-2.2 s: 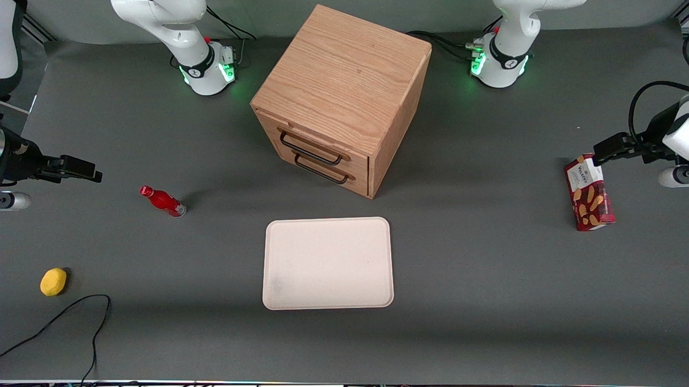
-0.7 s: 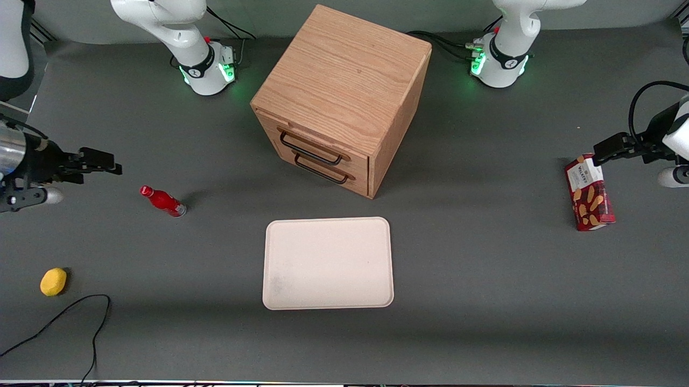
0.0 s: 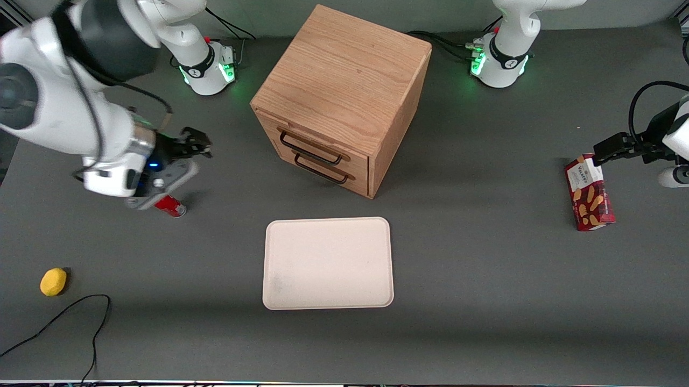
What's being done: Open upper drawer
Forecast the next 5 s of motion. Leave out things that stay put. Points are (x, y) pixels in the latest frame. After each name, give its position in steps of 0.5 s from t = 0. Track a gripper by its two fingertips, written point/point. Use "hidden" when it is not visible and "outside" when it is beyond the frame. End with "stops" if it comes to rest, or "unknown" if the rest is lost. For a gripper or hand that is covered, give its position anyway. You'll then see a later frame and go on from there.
wooden upper drawer with black handle: (334, 105) (334, 105) (334, 105) (334, 105) (334, 105) (334, 105) (334, 105) (332, 108) (330, 112) (328, 116) (326, 119)
gripper: (177, 179)/(209, 155) (245, 186)/(271, 158) (275, 184)/(295, 154) (282, 180)/(300, 150) (286, 178)/(303, 148) (289, 177)/(306, 147) (290, 179)/(307, 150) (289, 183)/(306, 154) (285, 187)/(303, 159) (283, 192)/(301, 164) (284, 197)/(301, 168)

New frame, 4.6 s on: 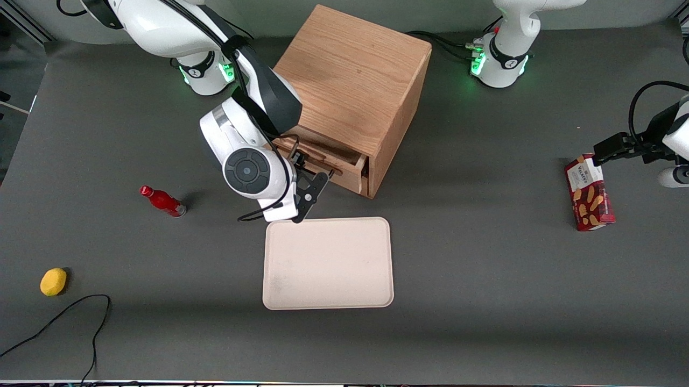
wooden upper drawer with black handle: (327, 117) (326, 119) (324, 124) (321, 129) (317, 136) (315, 141) (313, 144) (312, 147) (310, 150) (307, 156) (305, 161)
gripper: (283, 194)/(301, 165) (283, 198)/(300, 169) (278, 203)/(295, 173) (276, 209)/(293, 179) (272, 217)/(288, 187) (268, 222)/(284, 192) (266, 225)/(283, 195) (267, 228)/(284, 198) (263, 232)/(281, 203) (259, 236)/(277, 207) (254, 245)/(273, 215)

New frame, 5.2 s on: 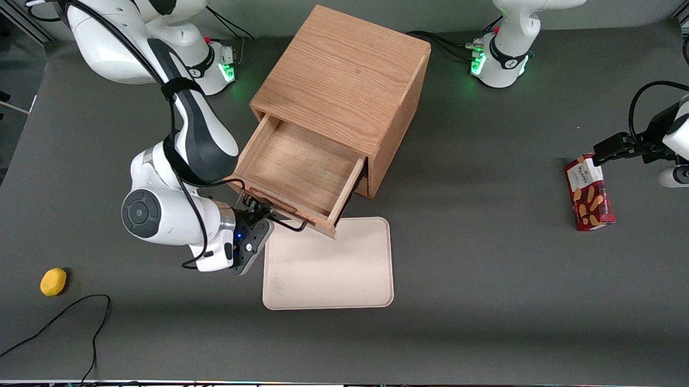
wooden upper drawer with black handle: (304, 162) (301, 167) (297, 173) (294, 180) (291, 184) stops
gripper: (254, 246)/(273, 216) (249, 251)/(269, 222) (244, 258)/(265, 229) (238, 264)/(259, 235) (231, 269)/(253, 241) (229, 271)/(251, 243) (215, 279)/(239, 250) (158, 261)/(186, 232) (106, 216)/(144, 197) (92, 167)/(130, 152) (76, 148)/(112, 142)

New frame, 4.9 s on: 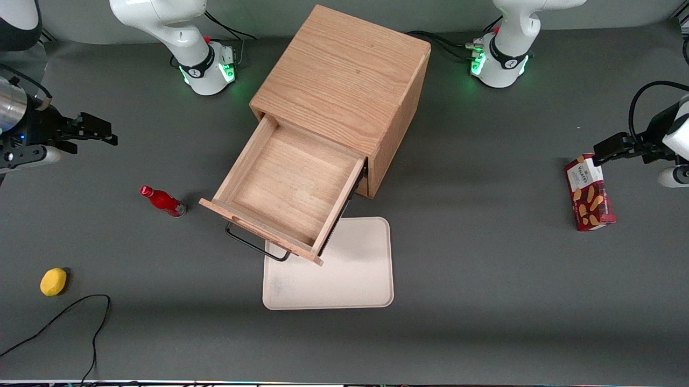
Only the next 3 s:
gripper: (78, 150)/(115, 142) (68, 153)/(104, 149) (70, 176)/(108, 172) (65, 185)/(104, 181) (61, 184)/(100, 180) (58, 176)/(98, 172) (53, 167)/(93, 163)

